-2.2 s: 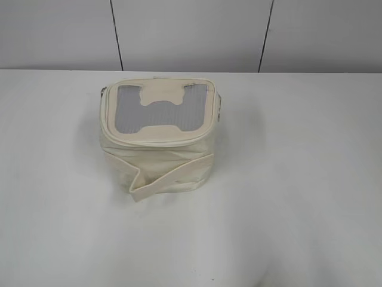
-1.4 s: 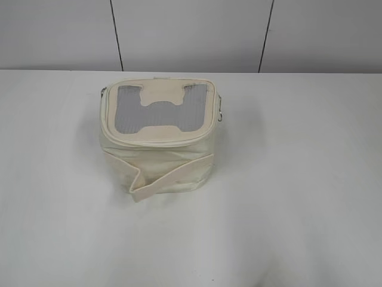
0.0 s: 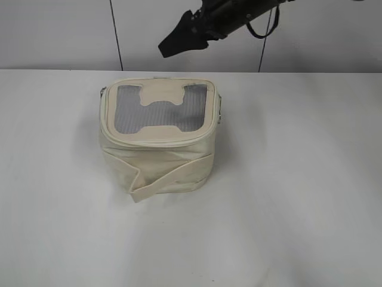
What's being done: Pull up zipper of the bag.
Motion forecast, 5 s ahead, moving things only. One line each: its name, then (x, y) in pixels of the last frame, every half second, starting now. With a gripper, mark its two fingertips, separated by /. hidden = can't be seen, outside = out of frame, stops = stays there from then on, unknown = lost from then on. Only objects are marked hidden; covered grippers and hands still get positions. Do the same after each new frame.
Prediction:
robot's left gripper: outside outside (5, 112)/(17, 113) (21, 79)/(29, 74) (83, 120)/(95, 132) (97, 107)/(108, 122) (104, 96)/(115, 111) (104, 93)/(115, 107) (101, 92)/(112, 106) (119, 100)/(121, 103) (101, 112)/(102, 112)
robot's right gripper: (140, 33)/(157, 29) (104, 68)/(120, 62) (106, 76)/(120, 71) (107, 78)/(120, 73) (113, 77)/(115, 76) stops

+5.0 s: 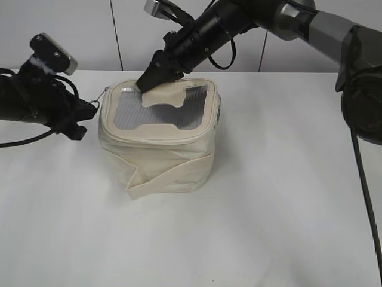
metal ring zipper pull: (98, 100) (88, 121) (125, 160) (167, 171) (175, 167) (171, 165) (170, 166) (171, 164) stops
robot's left gripper: (101, 112)/(102, 112) (88, 132)/(88, 132) (138, 195)/(138, 196) (189, 198)/(190, 200) (186, 176)/(198, 192) (114, 87)/(130, 91) (180, 66)/(186, 72) (183, 90)/(190, 96) (184, 96)/(185, 97) stops
robot's right gripper: (114, 76)/(115, 76) (113, 76)/(115, 76) (113, 76)/(115, 76) (111, 79)/(113, 79) (121, 62)/(132, 64) (222, 17)/(229, 24) (250, 99)/(262, 101) (229, 112)/(243, 111) (222, 122)/(238, 117) (205, 124)/(221, 117) (202, 115)/(208, 113)

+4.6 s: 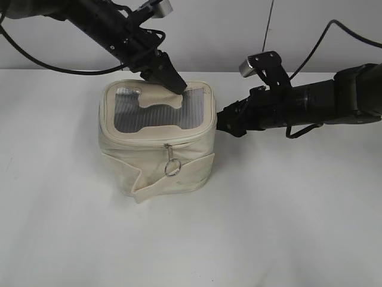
metal ring zipper pull: (172, 161) (172, 161) (175, 161) (174, 158) (162, 155) (162, 157) stops
metal ring zipper pull: (216, 111) (217, 111) (227, 127) (189, 151) (175, 155) (173, 158) stops
robot's left gripper: (184, 96)/(185, 97) (184, 96)/(185, 97) (186, 96)/(187, 96) (188, 94)/(190, 94) (189, 92)/(193, 92) (176, 65)/(185, 64) (14, 70)/(32, 77) outside stops
robot's right gripper: (203, 123)/(219, 116) (203, 112)/(204, 111) (228, 138)/(228, 138) (194, 177)/(194, 177) (144, 182)/(150, 181) (220, 180)/(246, 174) outside outside stops

